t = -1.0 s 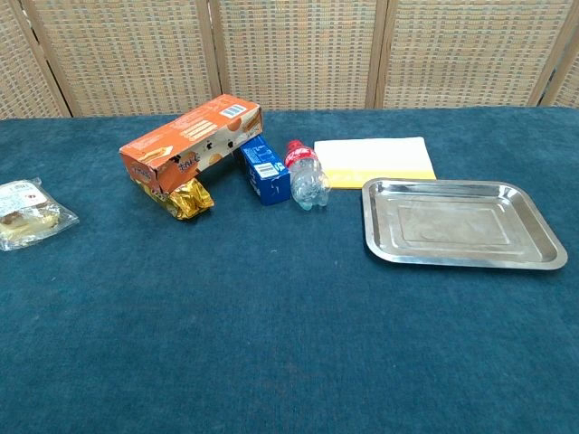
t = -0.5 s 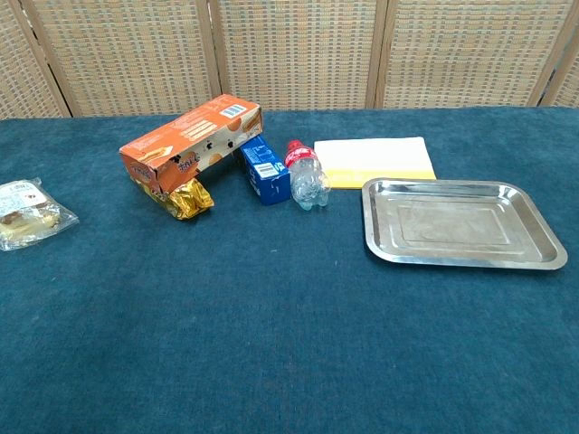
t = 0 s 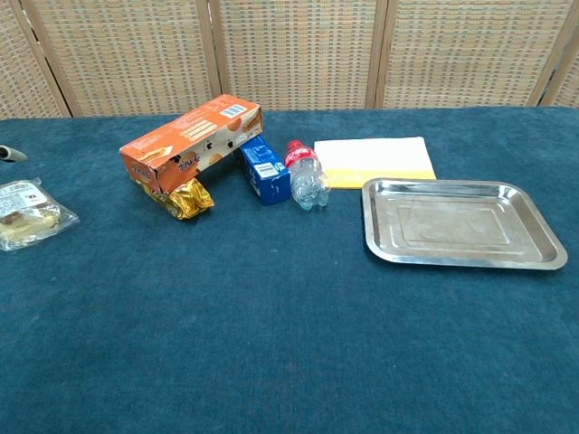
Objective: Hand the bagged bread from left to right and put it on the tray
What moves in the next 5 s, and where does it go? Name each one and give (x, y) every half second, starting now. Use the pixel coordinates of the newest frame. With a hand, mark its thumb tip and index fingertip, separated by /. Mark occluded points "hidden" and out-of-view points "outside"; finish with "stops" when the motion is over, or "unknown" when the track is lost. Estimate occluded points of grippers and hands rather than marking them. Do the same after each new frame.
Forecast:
bread in clear plastic bag: (29, 214) (31, 203) (115, 179) (276, 268) (289, 312) (289, 312) (289, 312) (291, 307) (302, 282) (395, 185) (426, 202)
left robot hand: (0, 208)/(24, 158) (18, 212)/(25, 177) (95, 194)/(129, 140) (252, 286)/(298, 237) (211, 242)/(290, 138) (33, 162)/(73, 41) outside outside outside outside outside
right robot hand: outside outside outside outside outside outside (410, 278)/(272, 277) (345, 286)/(218, 308) (347, 262)/(262, 264) (434, 189)/(370, 161) (487, 191)/(405, 148)

